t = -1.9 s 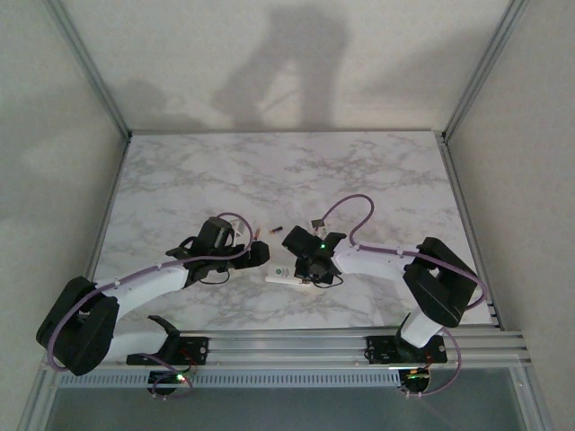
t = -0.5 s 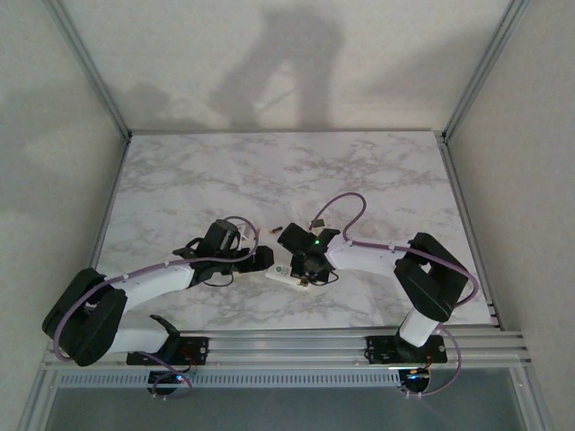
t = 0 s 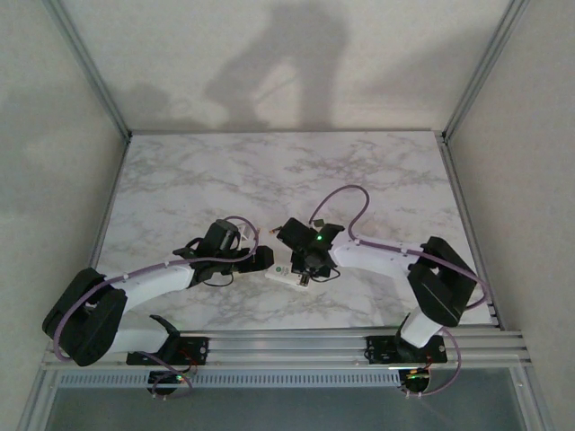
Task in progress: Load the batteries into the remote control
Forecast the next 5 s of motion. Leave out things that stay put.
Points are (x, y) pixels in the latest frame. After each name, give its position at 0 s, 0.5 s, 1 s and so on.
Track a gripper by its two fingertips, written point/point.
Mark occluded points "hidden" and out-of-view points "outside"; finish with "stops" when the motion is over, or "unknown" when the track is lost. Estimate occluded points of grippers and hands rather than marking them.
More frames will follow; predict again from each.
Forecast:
white battery cover: hidden hidden (362, 236) (362, 236) (362, 236) (361, 236) (352, 240) (319, 265) (306, 281) stops
robot's left gripper: (246, 262)/(271, 258) (242, 246)/(267, 244) (238, 238)/(263, 239) (235, 237)/(260, 239) stops
robot's right gripper: (304, 268)/(307, 269) (314, 232)/(327, 230) (359, 213)/(377, 219) (354, 221)/(378, 213) (359, 234)/(380, 222) (362, 233)/(374, 225) (353, 227)/(364, 216) (318, 275)/(324, 260) (307, 281)/(312, 267) (301, 280)/(307, 267) (302, 285)/(309, 271)

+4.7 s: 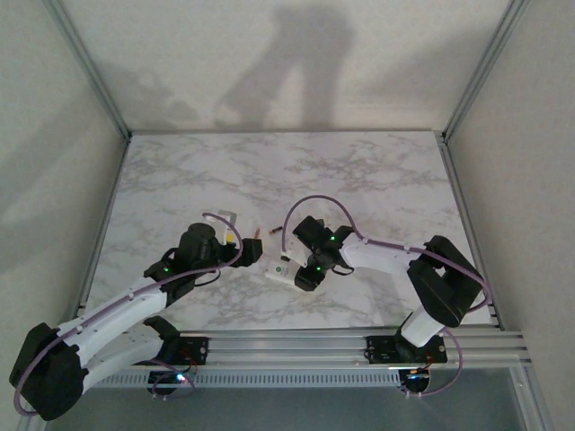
robot's left gripper: (232, 236)/(259, 240) (232, 236)/(259, 240) (232, 237)/(258, 241) (232, 242)/(259, 243) (246, 254)/(266, 252) (254, 259)/(272, 258) stops
robot's right gripper: (301, 283)/(308, 269) (301, 285)/(308, 271) (299, 287)/(308, 270) (295, 263)/(309, 249) (311, 274)/(325, 280) (304, 277)/(316, 283) stops

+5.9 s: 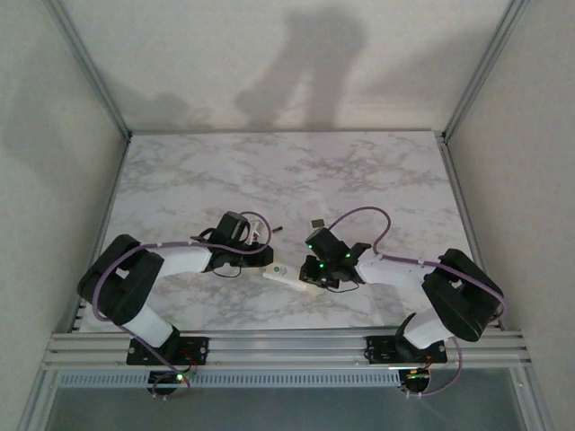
white remote with green back label: (286, 276) (284, 275) (283, 274) (283, 274) (275, 267) (265, 259) (254, 251) (239, 227) (206, 205) (212, 210) (221, 206)
white battery cover: (301, 281) (300, 280) (299, 278) (299, 277) (288, 274) (274, 271) (261, 267) (245, 242) (206, 218) (213, 224) hidden
robot's left gripper: (264, 259)/(273, 259) (266, 259)/(274, 259) (261, 256)/(279, 256) (222, 236)/(241, 229) (223, 246)/(241, 236) (231, 247)/(245, 236) (242, 241)/(249, 235) (231, 215)/(235, 213) (202, 191)/(207, 191) (206, 198)/(213, 197) (215, 196)/(229, 193)
robot's right gripper: (303, 278)/(308, 280) (299, 277)/(304, 279) (298, 259)/(318, 257) (285, 278)/(297, 256) (285, 282)/(292, 266) (262, 265)/(273, 254) (247, 258)/(258, 251) (247, 244)/(266, 236) (276, 232)/(301, 226) (289, 238)/(315, 232) (300, 239)/(327, 233)

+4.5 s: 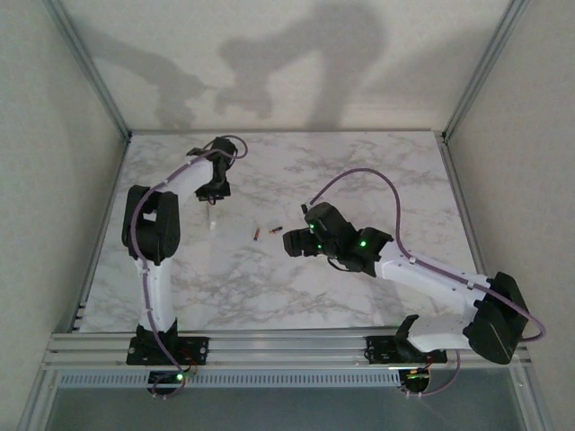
white remote with green back label: (212, 210) (221, 206) (225, 205) (225, 205) hidden hidden hidden hidden hidden (225, 205) (225, 205)
white remote with gray buttons: hidden (321, 235) (321, 235) (321, 235) (311, 231) (296, 225) (291, 222) (294, 222) (294, 223) (297, 174) (289, 149)
white battery cover: hidden hidden hidden hidden hidden hidden hidden hidden hidden (309, 181) (300, 168)
robot's left gripper: (206, 198)/(213, 197) (215, 195)/(229, 193) (219, 157)/(240, 150) (218, 184)/(239, 175) (241, 191)/(257, 182) (281, 208)/(292, 202) (285, 207)/(288, 204) (281, 204)/(284, 201) (279, 205)/(286, 197) (252, 142)/(264, 134) (276, 134)/(278, 130)
robot's right gripper: (289, 238)/(315, 232) (300, 239)/(327, 233) (314, 242)/(346, 235) (314, 247)/(331, 241) (309, 245)/(324, 241) (287, 241)/(300, 235) (285, 242)/(307, 229) (294, 238)/(307, 221) (295, 229)/(299, 225) (305, 186)/(308, 184) (294, 160)/(295, 160)

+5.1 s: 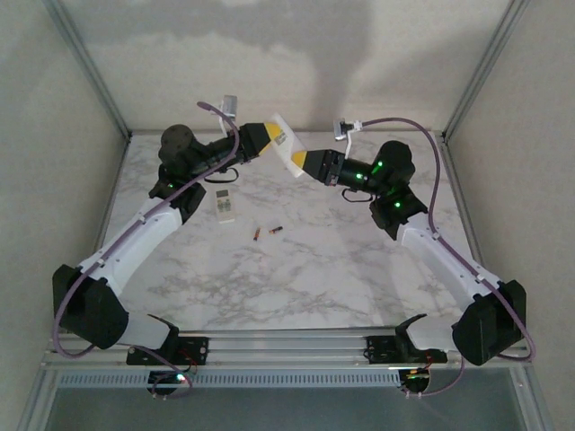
white remote with gray buttons: (287, 145) (293, 144) (295, 145) (296, 149) (299, 161) (302, 173) (297, 175) (287, 169) (270, 150) (275, 151) (269, 153)
white battery cover: (298, 164) (305, 162) (307, 163) (308, 166) (311, 178) (313, 189) (309, 189) (301, 182) (288, 161) (293, 162) (294, 187)
robot's left gripper: (278, 133)/(279, 130) (285, 130)/(286, 129) (287, 131)/(288, 130) (286, 134)/(288, 133) (287, 148)/(288, 146) (291, 162)/(292, 160) (284, 163)/(285, 161) (274, 158)/(274, 156) (255, 144)/(256, 141) (261, 142)/(262, 140) (263, 142)/(264, 139)
robot's right gripper: (293, 158)/(293, 158) (301, 155)/(306, 162) (307, 161)/(311, 169) (303, 161)/(304, 165) (308, 178)/(309, 181) (314, 195)/(315, 197) (306, 193)/(307, 195) (307, 191)/(309, 195) (309, 183)/(314, 191) (295, 167)/(298, 173) (293, 163)/(294, 168)

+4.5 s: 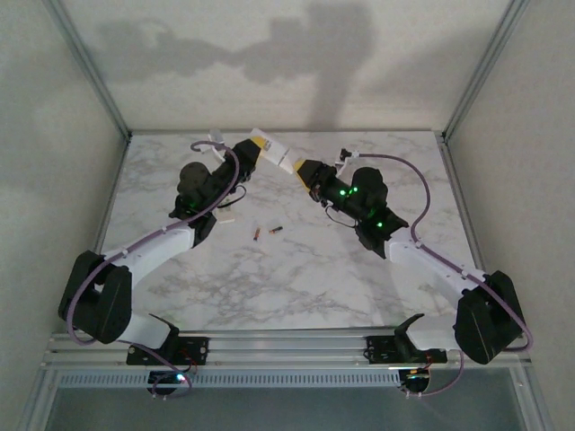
white remote with gray buttons: (275, 151) (269, 153) (263, 155) (258, 159) (265, 173) (290, 198) (303, 232) (316, 267) (316, 276) stops
white battery cover: (293, 163) (294, 189) (295, 215) (291, 238) (278, 248) stops
robot's left gripper: (262, 143)/(262, 140) (263, 142)/(264, 139) (265, 152)/(266, 150) (247, 150)/(248, 147) (251, 161)/(253, 160) (280, 176)/(282, 175) (278, 173)/(285, 169) (230, 167)/(256, 192) (242, 191)/(263, 223) (239, 193)/(261, 224) (219, 184)/(250, 208)
robot's right gripper: (295, 166)/(298, 172) (292, 163)/(294, 167) (297, 179)/(298, 182) (318, 204)/(318, 204) (314, 226)/(332, 226) (284, 204)/(307, 182) (287, 203)/(296, 189) (329, 278)/(327, 261) (322, 283)/(319, 268) (320, 280)/(316, 259) (284, 190)/(301, 187)

